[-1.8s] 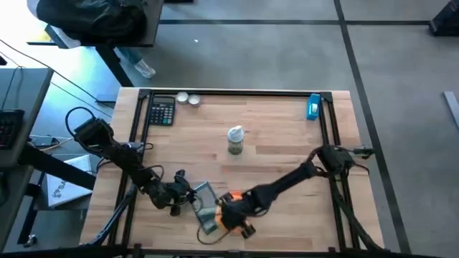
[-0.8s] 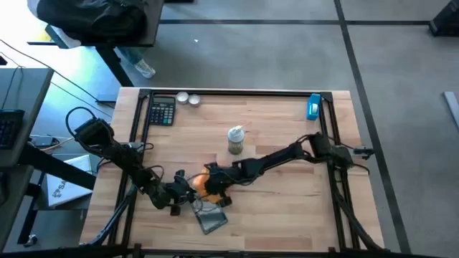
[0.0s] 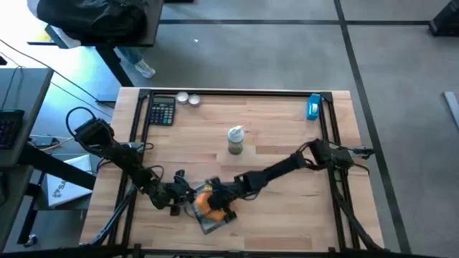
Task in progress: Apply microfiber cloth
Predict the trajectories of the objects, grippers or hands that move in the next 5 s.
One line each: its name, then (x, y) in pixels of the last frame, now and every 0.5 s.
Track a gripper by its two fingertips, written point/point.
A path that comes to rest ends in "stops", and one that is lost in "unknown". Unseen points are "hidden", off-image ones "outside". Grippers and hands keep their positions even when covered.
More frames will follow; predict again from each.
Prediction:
orange microfiber cloth: (211, 204) (209, 185) (216, 208) (220, 220) (214, 218) (213, 217) (219, 214) (230, 207) (240, 202) (232, 209) (243, 204)
black smartphone: (208, 211) (208, 210) (208, 210) (207, 207) (206, 205) (209, 203) (214, 199) (219, 195) stops
left gripper: (196, 199)/(198, 196) (196, 199)/(198, 196) (196, 199)/(198, 196) (196, 202)/(198, 197) (190, 214)/(192, 206) (194, 223)/(194, 213) (201, 217)/(202, 208) (204, 207)/(206, 198) (213, 196)/(214, 189) stops
right gripper: (206, 201)/(208, 204) (203, 183)/(204, 186) (210, 206)/(212, 210) (214, 220)/(216, 224) (209, 219)/(212, 221) (207, 219)/(209, 222) (212, 215)/(213, 218) (223, 206)/(221, 210) (233, 202)/(231, 204) (224, 209)/(222, 212) (237, 204)/(234, 206)

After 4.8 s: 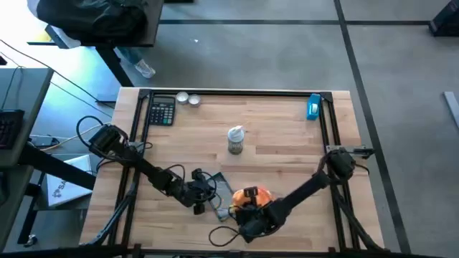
orange microfiber cloth: (253, 201) (229, 209) (243, 201) (235, 197) (227, 193) (219, 188) (216, 177) (207, 180) (211, 179) (219, 176) (209, 182)
black smartphone: (222, 196) (222, 196) (222, 196) (220, 197) (219, 198) (217, 199) (217, 197) (217, 199) (213, 200) (208, 202) (206, 203)
left gripper: (215, 197)/(216, 190) (215, 197)/(216, 190) (215, 197)/(216, 190) (210, 196)/(210, 190) (205, 195)/(204, 189) (199, 194)/(199, 189) (201, 200)/(200, 193) (211, 212)/(211, 206) (209, 212)/(209, 206) (203, 209)/(204, 203) (202, 208)/(203, 202)
right gripper: (247, 201)/(243, 203) (222, 209)/(219, 211) (236, 201)/(233, 204) (228, 197)/(226, 200) (221, 193)/(219, 196) (213, 188)/(212, 192) (209, 179)/(209, 183) (202, 182)/(203, 185) (204, 179)/(205, 183) (209, 175)/(209, 178) (201, 182)/(202, 186)

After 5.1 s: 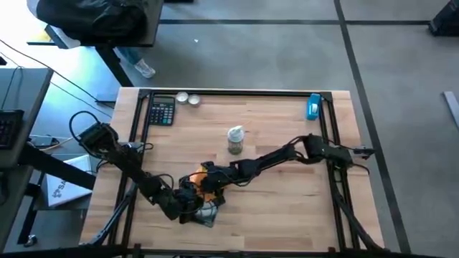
orange microfiber cloth: (207, 183) (210, 173) (207, 175) (225, 163) (252, 158) (277, 153) (280, 153) (283, 153) (281, 149) (281, 160) (283, 163)
left gripper: (202, 208)/(203, 202) (202, 208)/(203, 202) (202, 208)/(202, 203) (201, 209)/(202, 202) (196, 198)/(197, 191) (189, 174)/(189, 170) (189, 162)/(189, 159) (189, 150)/(189, 148) (191, 140)/(191, 138) (190, 135)/(190, 133) (189, 134)/(189, 133)
right gripper: (199, 183)/(201, 187) (203, 176)/(202, 179) (202, 179)/(200, 182) (219, 169)/(217, 172) (252, 161)/(250, 164) (282, 151)/(282, 154) (285, 150)/(284, 153) (287, 149)/(287, 152) (285, 143)/(285, 145) (288, 141)/(287, 148) (288, 140)/(288, 149)

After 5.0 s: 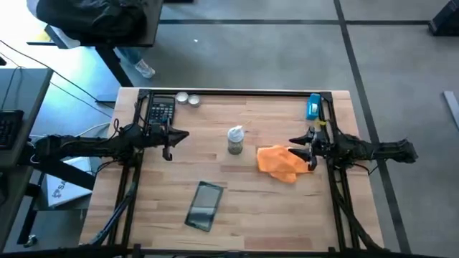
left gripper: (189, 134)/(189, 133) (190, 138)/(190, 137) (187, 140)/(187, 139) (181, 144)/(181, 142) (180, 149)/(180, 147) stops

